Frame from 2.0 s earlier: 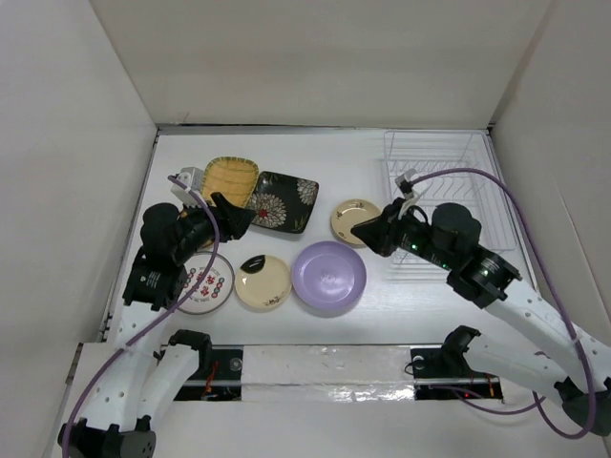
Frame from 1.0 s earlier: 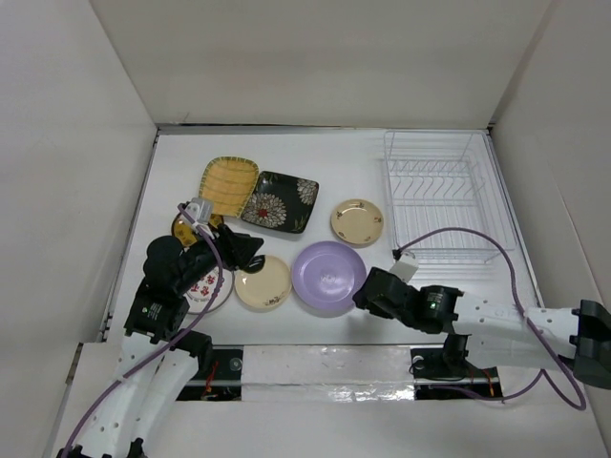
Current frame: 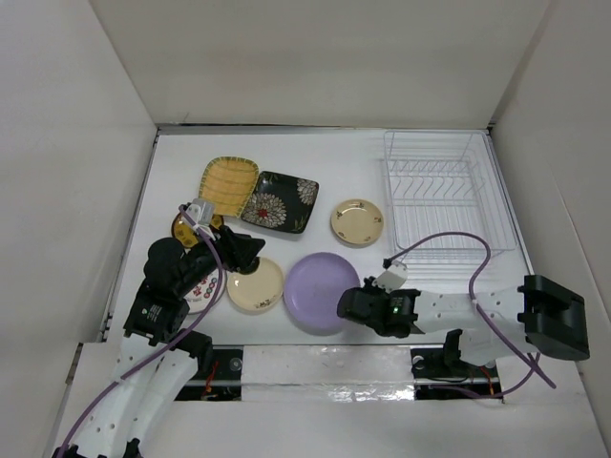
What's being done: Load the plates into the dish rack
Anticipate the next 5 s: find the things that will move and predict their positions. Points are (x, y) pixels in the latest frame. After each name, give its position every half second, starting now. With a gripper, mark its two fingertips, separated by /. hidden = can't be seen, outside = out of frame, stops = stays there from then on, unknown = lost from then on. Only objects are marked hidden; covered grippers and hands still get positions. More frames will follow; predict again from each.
purple round plate: (322, 292) (373, 198) (485, 127) (516, 140) (495, 143) (488, 146) (485, 149) (495, 141) (482, 157) (474, 164) (477, 166)
robot's left gripper: (252, 236)/(264, 240) (250, 236)/(262, 240) (247, 241)/(260, 249) (249, 246)/(262, 254) (249, 246)/(262, 254) (251, 246)/(263, 254) (252, 246)/(264, 254) (252, 245)/(264, 254) (252, 245)/(264, 254) (254, 245)/(266, 253) (258, 244)/(260, 245)
robot's right gripper: (355, 302)/(355, 302) (406, 221)/(406, 221) (516, 149)/(516, 149) (535, 142)/(535, 142) (514, 142)/(514, 142) (504, 145)/(504, 145) (505, 148)/(505, 148) (512, 138)/(512, 138) (499, 150)/(499, 150) (476, 160)/(491, 161) (396, 147)/(396, 147)

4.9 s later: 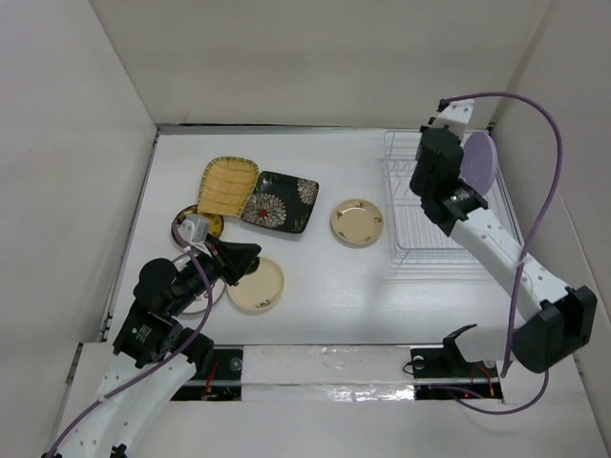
cream plate with black patch: (256, 283) (256, 283) (249, 286) (333, 192) (452, 151) (463, 146) (469, 151) (464, 160) (467, 163) (487, 156) (478, 167)
robot's left gripper: (258, 245)/(260, 246) (245, 237)/(253, 239) (241, 236)/(252, 238) (241, 236)/(253, 238) (239, 237)/(251, 240) (237, 240)/(249, 244) stops
robot's right gripper: (437, 134)/(440, 135) (285, 262)/(293, 259) (274, 282)/(275, 282) (333, 218)/(333, 218) (478, 146)/(478, 146) (470, 136)/(470, 136) (486, 133)/(486, 133) (474, 146)/(474, 146) (474, 161)/(474, 161) (504, 146)/(504, 146) (490, 160)/(490, 160)

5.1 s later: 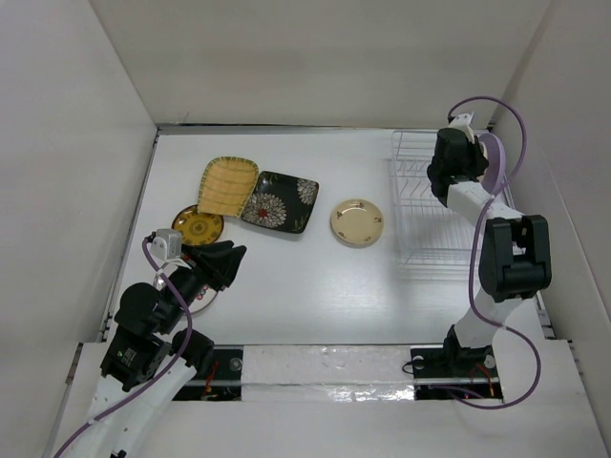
white plate with red characters: (188, 282) (188, 282) (188, 282) (187, 283) (185, 283) (218, 270) (298, 177) hidden hidden hidden hidden
robot's left gripper: (233, 241)/(244, 245) (234, 240)/(246, 244) (235, 237)/(238, 237) (224, 234)/(233, 234) (225, 234)/(234, 234) (224, 235)/(233, 235) (220, 237)/(232, 238) (224, 239)/(236, 242) stops
robot's right gripper: (487, 162)/(487, 162) (465, 157)/(473, 158) (307, 209)/(307, 209) (221, 278)/(232, 276) (210, 280)/(214, 281) (233, 283)/(233, 283) (379, 167)/(379, 167) (484, 154)/(484, 154) (497, 146)/(497, 146) (478, 152)/(478, 152) (493, 147)/(493, 147)

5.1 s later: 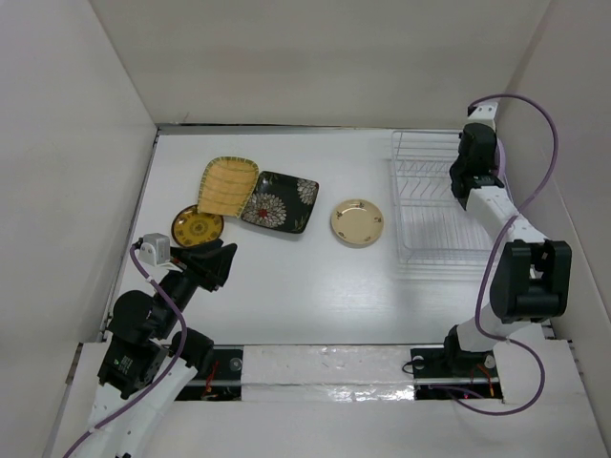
beige plate with small motifs: (357, 222) (357, 222) (357, 222) (357, 222) (357, 222) (356, 223) (347, 227) (323, 227) (326, 228) (380, 176) (451, 162)
robot's left gripper: (222, 239)/(235, 243) (225, 238)/(237, 241) (268, 235)/(271, 235) (319, 232)/(327, 231) (329, 233)/(345, 228) (335, 229)/(343, 225) (324, 234)/(326, 232) (290, 231)/(293, 230) (286, 237)/(289, 236) (272, 229)/(294, 228) (288, 240)/(293, 241)
robot's right gripper: (489, 150)/(489, 150) (468, 170)/(476, 171) (460, 158)/(460, 158) (391, 216)/(391, 216) (389, 219)/(394, 219) (392, 223)/(396, 222) (383, 226)/(394, 225) (350, 238)/(372, 233) (335, 230)/(335, 230) (402, 169)/(402, 169) (470, 165)/(470, 165)

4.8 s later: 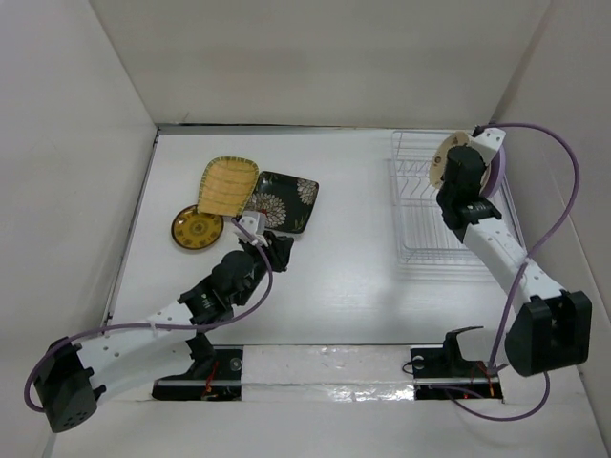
beige plate with small motifs: (451, 162) hidden hidden hidden hidden hidden hidden (450, 175) stops
robot's left gripper: (286, 235)/(291, 236) (285, 238)/(291, 239) (284, 238)/(290, 239) (283, 237)/(288, 238) (282, 237)/(288, 238) (281, 236)/(287, 237) (280, 236)/(288, 237) (275, 235)/(278, 236) (263, 233)/(269, 233) stops
robot's right gripper: (465, 163)/(465, 163) (477, 150)/(477, 150) (468, 152)/(468, 152) (466, 154)/(466, 154) (467, 152)/(467, 152) (467, 154)/(467, 154) (455, 168)/(467, 167) (418, 137)/(418, 137) (307, 206)/(321, 211) (295, 210)/(302, 215) (301, 216)/(301, 216)

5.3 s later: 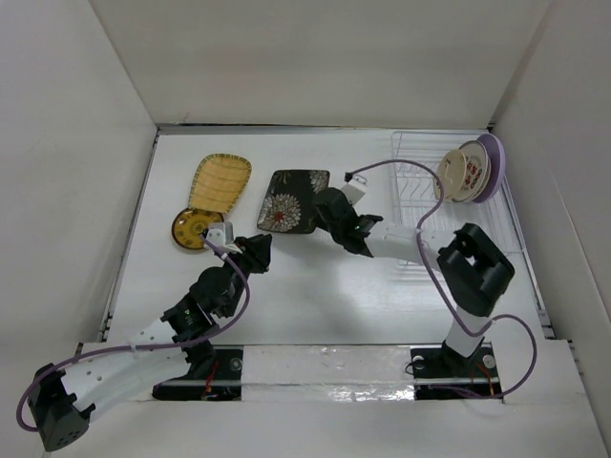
black square floral plate: (294, 201) (406, 132) (466, 124) (456, 146) (445, 158) stops
robot's left gripper: (262, 233)/(268, 233) (263, 234)/(270, 234) (263, 234)/(270, 234) (262, 233)/(269, 233) (262, 233)/(269, 233) (263, 234)/(271, 234) (264, 235)/(273, 235) (262, 227)/(264, 227) (255, 228)/(261, 227) (251, 229)/(256, 229) (251, 232)/(258, 232)
robot's right gripper: (318, 209)/(318, 209) (450, 127)/(450, 127) (493, 118)/(493, 118) (474, 138)/(474, 138) (461, 145)/(461, 145) (454, 154)/(457, 153) (425, 123)/(428, 123) (282, 190)/(293, 192) (238, 201)/(252, 210) (229, 199)/(232, 203) (240, 201)/(240, 201)

